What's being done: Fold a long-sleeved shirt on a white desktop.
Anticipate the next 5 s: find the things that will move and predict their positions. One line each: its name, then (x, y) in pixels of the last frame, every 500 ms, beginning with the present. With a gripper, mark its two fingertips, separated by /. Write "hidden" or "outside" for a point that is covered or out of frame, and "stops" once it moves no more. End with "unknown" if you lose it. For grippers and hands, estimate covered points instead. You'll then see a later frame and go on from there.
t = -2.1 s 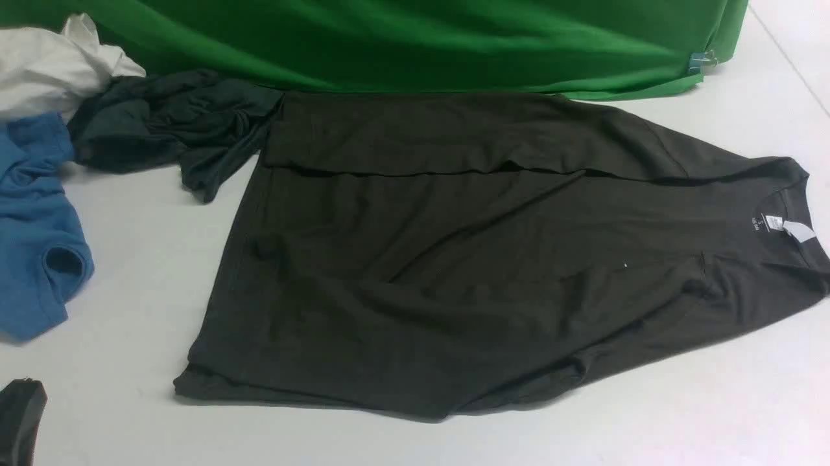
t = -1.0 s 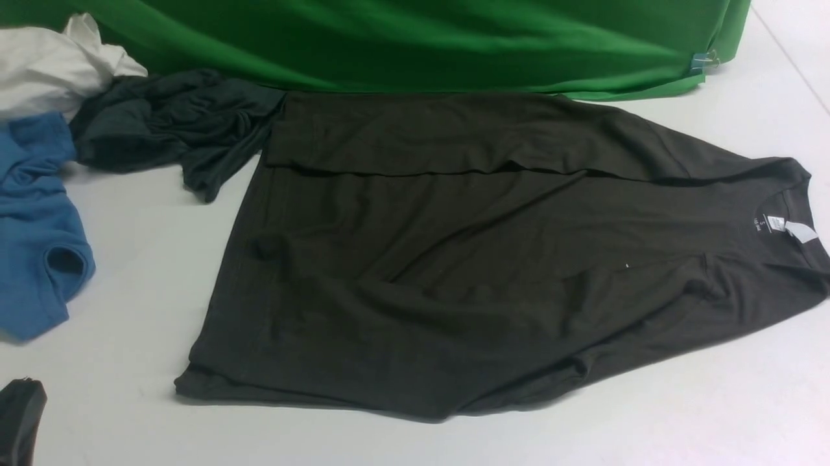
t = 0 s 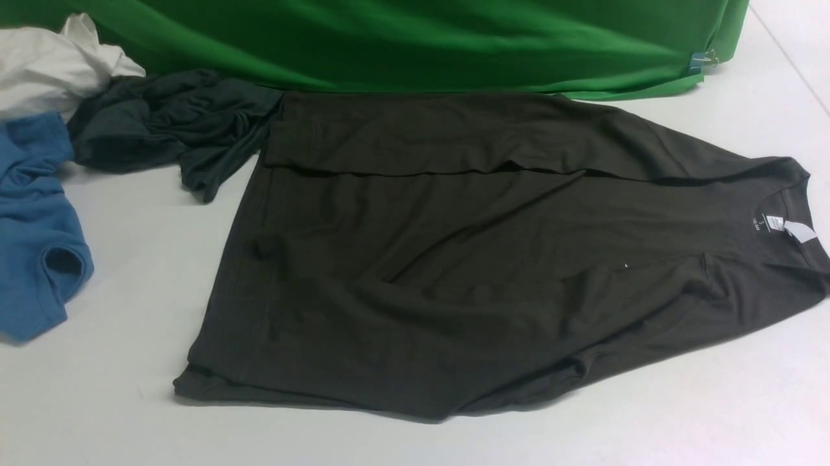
robot's left gripper: outside outside (56, 130)/(59, 130) (167, 286)/(193, 287) (216, 306)/(244, 312) (241, 276)/(244, 277) (238, 170)/(242, 170) (239, 192)/(249, 192) (237, 126)/(286, 120) (269, 160)/(308, 148) (287, 149)/(295, 147)
robot's right gripper: outside outside outside (676, 197)/(702, 184) (647, 217)/(671, 201) (647, 218)/(671, 202) (641, 180)/(666, 165) (614, 129)/(640, 115) (602, 118)/(627, 104) (602, 136)/(626, 121) (602, 136)/(626, 122)

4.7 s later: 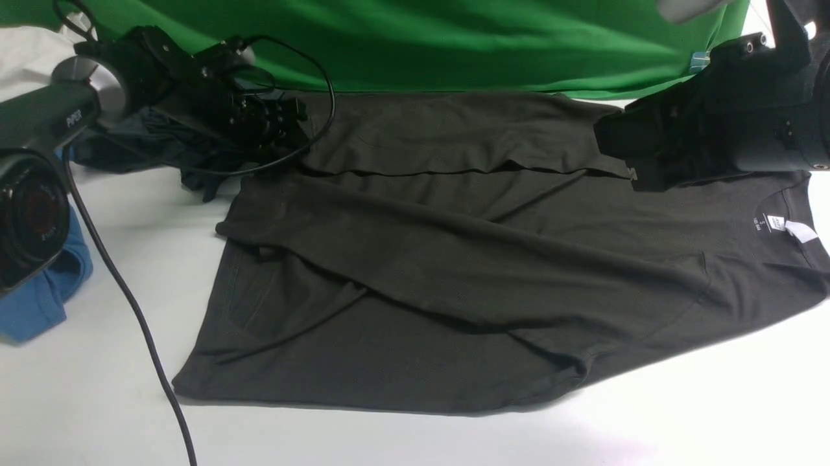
black long-sleeved shirt: (472, 247) (472, 247) (471, 243) (470, 247) (469, 250) (469, 250) (469, 250) (471, 250) (476, 254) (485, 268) (499, 256)
robot's left gripper: (278, 155)/(308, 146) (290, 148)/(294, 147) (282, 93)/(286, 92) (243, 125)/(247, 124) (217, 215)/(230, 214) (137, 313)/(208, 304) (180, 398)/(235, 381) (213, 373)/(217, 373) (210, 374)/(214, 374) (186, 363)/(190, 363) (164, 303)/(169, 303)
robot's right gripper: (602, 136)/(626, 122) (602, 136)/(626, 122) (603, 149)/(627, 136) (626, 161)/(651, 147) (628, 171)/(654, 157) (638, 213)/(693, 174) (607, 276)/(646, 216) (612, 415)/(605, 347) (577, 390)/(575, 375) (632, 406)/(632, 399) (654, 296)/(655, 290)

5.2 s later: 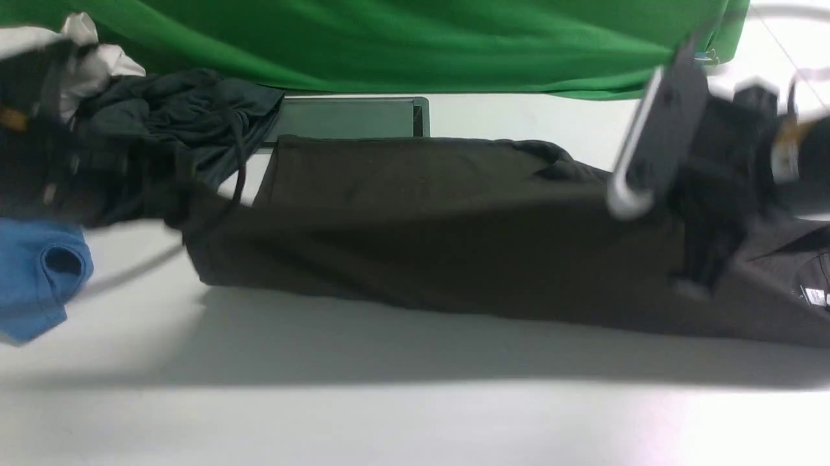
black long-sleeved shirt: (503, 238) (479, 197) (490, 202) (502, 208) (508, 211) (508, 211) (485, 219) (424, 232) (477, 206) (563, 246) (597, 261)
robot's left gripper: (173, 210)/(178, 209) (247, 97)/(251, 96) (255, 118)/(303, 110) (161, 122)/(228, 97) (198, 266)/(241, 216) (230, 240)/(261, 209) (209, 232)/(216, 225) (84, 162)/(93, 154) (517, 29)/(529, 25) (703, 225)/(745, 223) (485, 111)/(554, 111)
robot's right gripper: (646, 205)/(648, 200) (575, 104)/(577, 100) (536, 129)/(585, 93) (657, 19)/(729, 13) (600, 133)/(668, 119) (583, 158)/(642, 139) (625, 145)/(627, 144) (704, 82)/(706, 82) (715, 84)/(719, 83) (717, 107)/(724, 106) outside

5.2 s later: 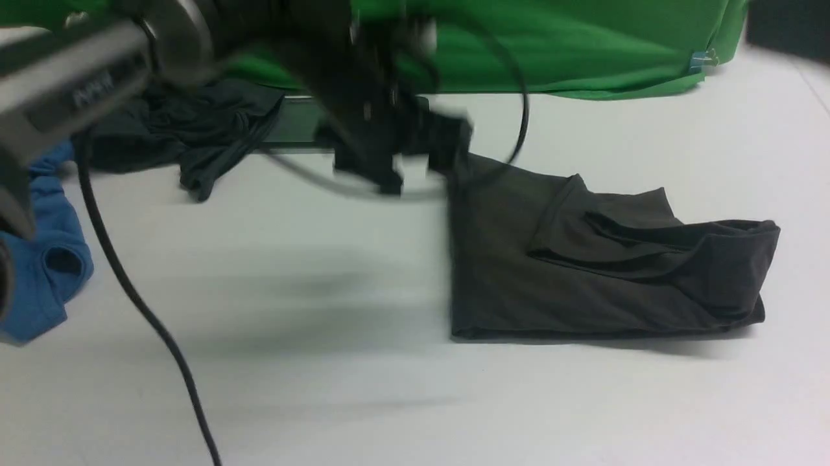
black long-sleeved shirt: (597, 261) (597, 261) (597, 261) (598, 261) (607, 258) (549, 242) (454, 220) (422, 216) stops
robot's left gripper: (405, 192)/(470, 194) (447, 294)/(503, 286) (469, 298)/(479, 297) (469, 298)/(476, 297) (468, 298)/(474, 298) (435, 282)/(441, 281) (298, 248)/(303, 245) (278, 250)/(283, 248) (276, 256)/(283, 253) (188, 211)/(247, 197) (123, 147)/(163, 146)
robot's right gripper: (744, 31)/(778, 20) (572, 191)/(617, 171) (531, 244)/(570, 233) (539, 264)/(562, 258) (735, 170)/(749, 168) (768, 51)/(817, 53) (510, 178)/(546, 167) (510, 253)/(511, 252) (574, 171)/(587, 169) (665, 10)/(698, 3) outside

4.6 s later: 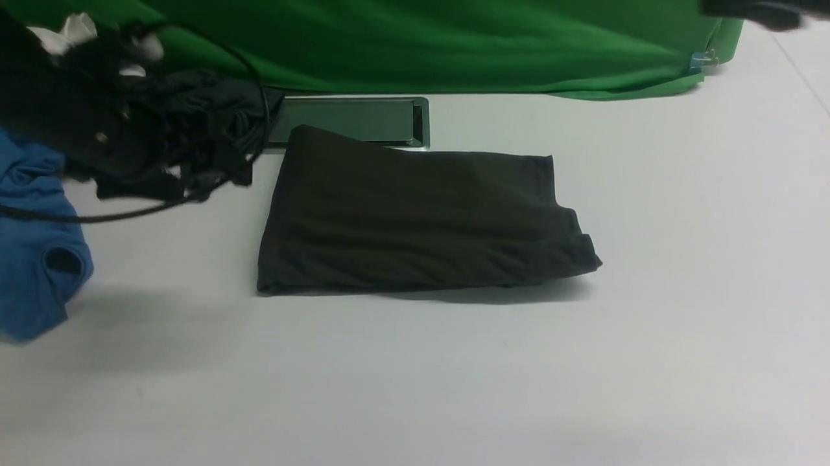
robot's left gripper: (184, 191)/(246, 177) (117, 196)/(137, 198) (54, 393)/(56, 394) (21, 361)/(24, 362) (39, 405)/(41, 405) stops

